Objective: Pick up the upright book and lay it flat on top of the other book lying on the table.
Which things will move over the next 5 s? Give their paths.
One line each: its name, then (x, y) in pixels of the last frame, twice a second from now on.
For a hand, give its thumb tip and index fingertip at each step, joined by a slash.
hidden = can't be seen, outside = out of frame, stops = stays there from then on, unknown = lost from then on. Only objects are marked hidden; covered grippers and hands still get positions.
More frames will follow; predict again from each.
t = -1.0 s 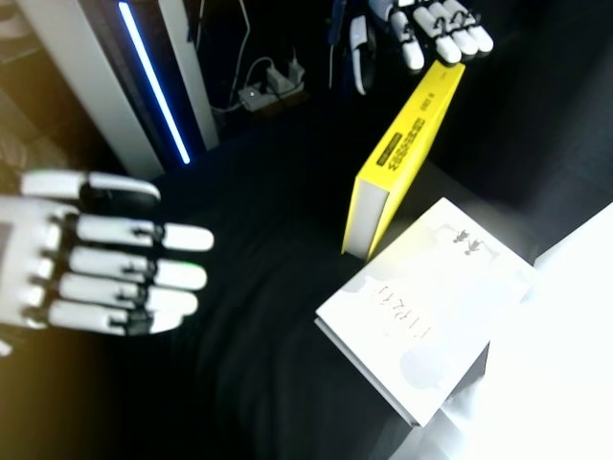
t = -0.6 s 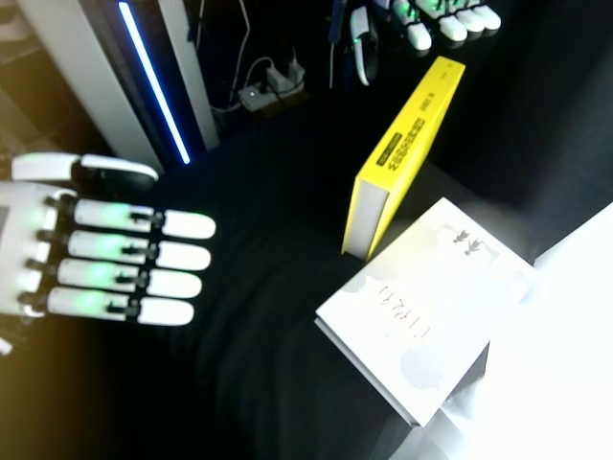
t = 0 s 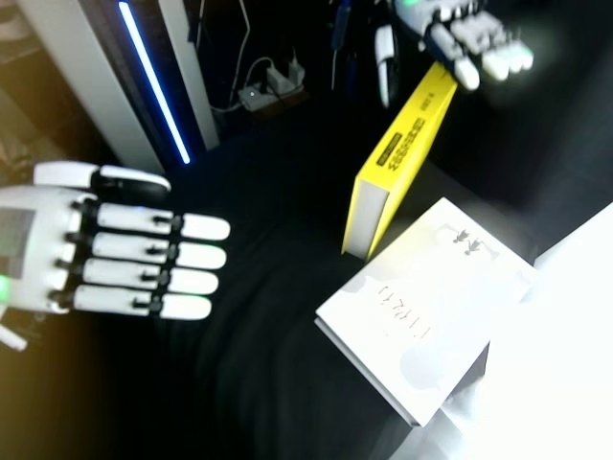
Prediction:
yellow book: (399, 158) (386, 161) (344, 138) (326, 136) (302, 146) (289, 149) (287, 162) (285, 174) (310, 203) (377, 255) (409, 305)
white book: (427, 311) (429, 312) (434, 315) (434, 315) (434, 315) (434, 315) (434, 315) (434, 315) (434, 315) (434, 315) (442, 323)
left robot hand: (170, 187)/(229, 229) (172, 189)/(231, 228) (180, 167)/(243, 183) (238, 94)/(289, 91) (259, 137)/(317, 124) (252, 158)/(286, 150) (246, 160)/(276, 145) (239, 162)/(266, 141) (263, 170)/(293, 143) (335, 188)/(375, 156) (357, 265)/(392, 240)
right robot hand: (386, 105)/(472, 88) (379, 99)/(425, 120) (332, 75)/(377, 94) (323, 58)/(362, 78) (304, 67)/(334, 94) (299, 70)/(328, 91) (317, 74)/(364, 67) (334, 78)/(401, 44) (344, 80)/(418, 37) (343, 77)/(407, 55) (341, 91)/(407, 58)

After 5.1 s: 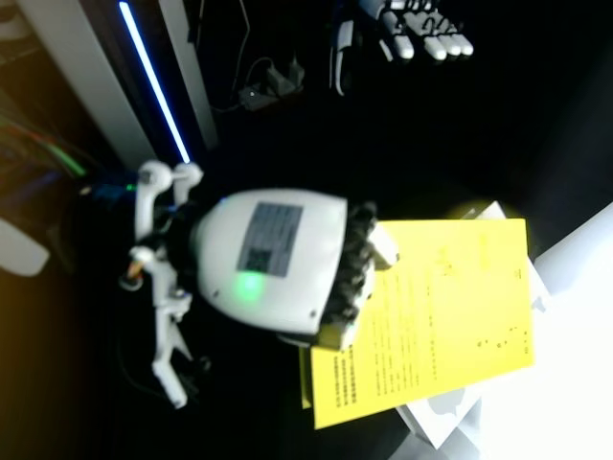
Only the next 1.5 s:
yellow book: (414, 314) (391, 291) (420, 296) (443, 300)
left robot hand: (359, 283)/(393, 261) (330, 280)/(352, 264) (278, 229)/(336, 236) (237, 188)/(323, 215)
right robot hand: (340, 95)/(407, 57) (348, 92)/(415, 54) (351, 90)/(417, 52) (353, 88)/(420, 51)

